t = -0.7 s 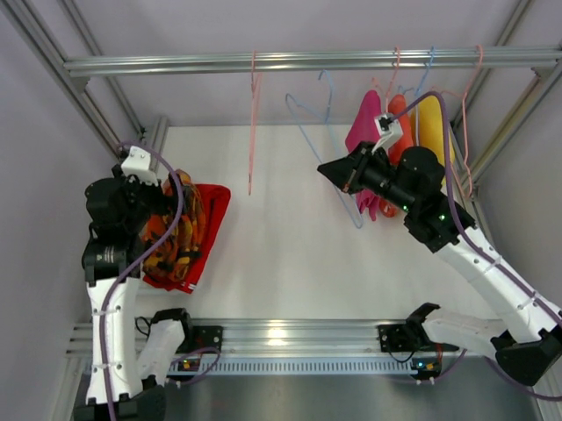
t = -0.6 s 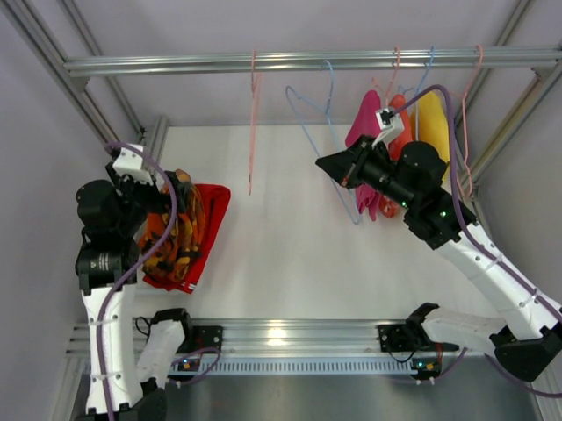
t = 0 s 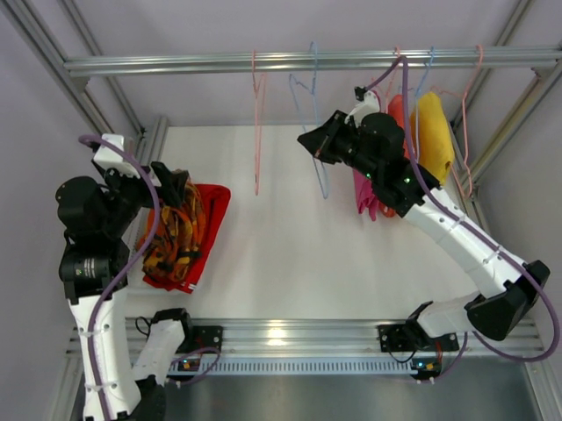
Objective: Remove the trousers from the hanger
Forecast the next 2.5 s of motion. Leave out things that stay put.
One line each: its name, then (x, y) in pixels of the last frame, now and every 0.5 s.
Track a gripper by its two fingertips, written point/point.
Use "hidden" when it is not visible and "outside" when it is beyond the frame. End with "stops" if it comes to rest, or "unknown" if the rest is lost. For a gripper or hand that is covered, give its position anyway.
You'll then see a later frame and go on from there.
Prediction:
robot's left gripper: (150, 167)/(186, 171) (153, 169)/(187, 168) (156, 172)/(189, 171) (160, 173)/(192, 172) (162, 168)/(194, 170) (187, 154)/(220, 164)
robot's right gripper: (299, 138)/(300, 138) (300, 135)/(300, 135) (296, 130)/(297, 130) (292, 138)/(294, 138) (303, 138)/(331, 137) (402, 144)/(441, 138)

